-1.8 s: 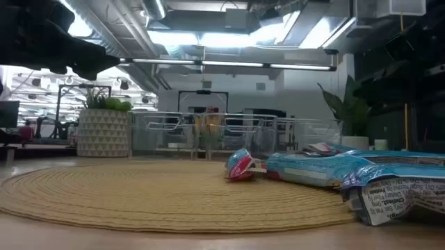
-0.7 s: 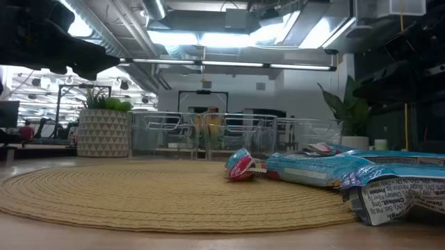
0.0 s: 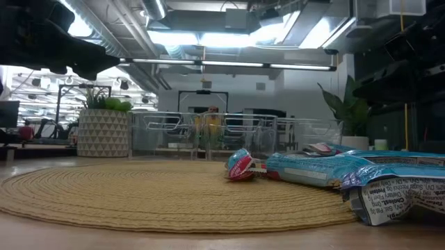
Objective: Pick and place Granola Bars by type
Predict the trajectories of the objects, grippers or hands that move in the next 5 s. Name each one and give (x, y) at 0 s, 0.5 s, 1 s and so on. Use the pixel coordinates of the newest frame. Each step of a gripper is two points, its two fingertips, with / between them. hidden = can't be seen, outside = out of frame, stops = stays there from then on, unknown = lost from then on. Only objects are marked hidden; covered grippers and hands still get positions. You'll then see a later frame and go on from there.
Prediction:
robot's left gripper: (123, 63)/(111, 54) (123, 63)/(111, 54) (123, 63)/(111, 54) (123, 60)/(112, 51) (123, 28)/(113, 7) stops
robot's right gripper: (349, 93)/(348, 93) (349, 93)/(348, 93) (349, 93)/(348, 93) (349, 93)/(348, 93) (349, 93)/(348, 93) (347, 73)/(346, 73) (345, 58)/(344, 59) (345, 42)/(341, 47) (348, 61)/(343, 76) (353, 123)/(349, 126) (347, 154)/(346, 150)

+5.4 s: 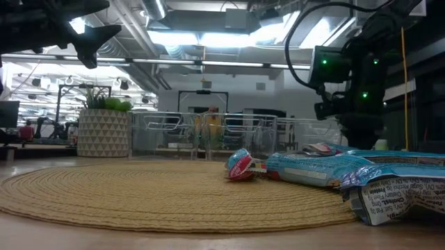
pale wrapped granola bar: hidden (348, 146) (330, 108) (312, 71) (302, 76) (297, 109) (293, 143) (292, 148) stops
robot's right gripper: (346, 164)/(346, 160) (347, 147)/(347, 147) (315, 69)/(315, 71) (306, 48)/(307, 48) (297, 81)/(297, 81) (292, 117)/(292, 117) (290, 137)/(292, 137) (291, 135)/(293, 136) (283, 103)/(289, 105) (300, 53)/(304, 59) outside/(361, 11)

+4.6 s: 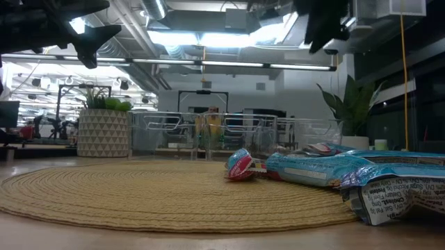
brown and green granola bar: hidden hidden hidden hidden hidden hidden hidden (410, 107) (362, 31) (300, 23) (290, 59)
robot's right gripper: (306, 41)/(310, 49) outside outside outside outside outside outside outside (382, 29)/(381, 32) (315, 25)/(317, 28) (307, 60)/(309, 61)

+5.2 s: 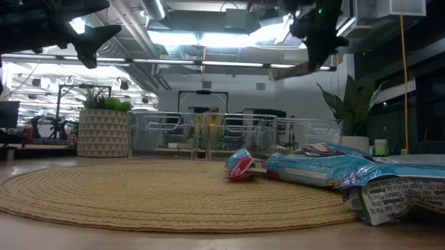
brown and green granola bar: (292, 72) (287, 106) (292, 120) (296, 138) (298, 144) (299, 147) stops
robot's right gripper: (306, 70)/(308, 71) (298, 100)/(299, 100) (298, 111)/(299, 111) (303, 121)/(305, 121) (300, 120)/(302, 121) (289, 102)/(291, 102) (305, 49)/(307, 52) outside outside outside outside

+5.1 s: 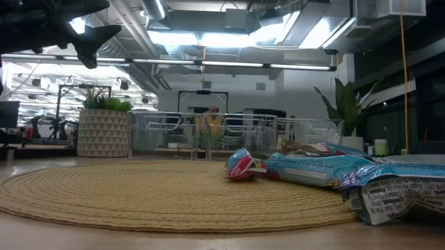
white wrapped granola bar: hidden hidden hidden hidden hidden hidden (359, 17) (333, 28) (300, 42) (292, 67) (286, 99)
robot's right gripper: outside outside outside outside outside (387, 37)/(390, 38) (340, 28)/(342, 30) (312, 33)/(314, 34) (285, 42)/(286, 42) (275, 63)/(276, 63) (273, 95)/(274, 96)

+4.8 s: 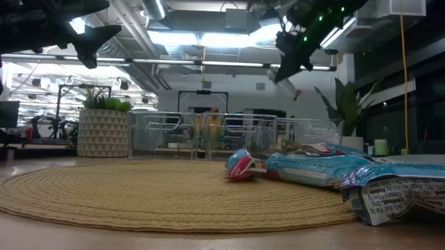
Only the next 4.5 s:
white wrapped granola bar: (284, 84) (289, 121) (300, 138) (298, 146) (301, 148) (303, 149) stops
robot's right gripper: (271, 79)/(271, 80) (278, 114)/(278, 114) (286, 127)/(287, 127) (288, 128)/(290, 128) (295, 128)/(296, 129) (296, 125)/(298, 126) (298, 121)/(300, 121) (299, 79)/(301, 80) (309, 25)/(309, 28) outside

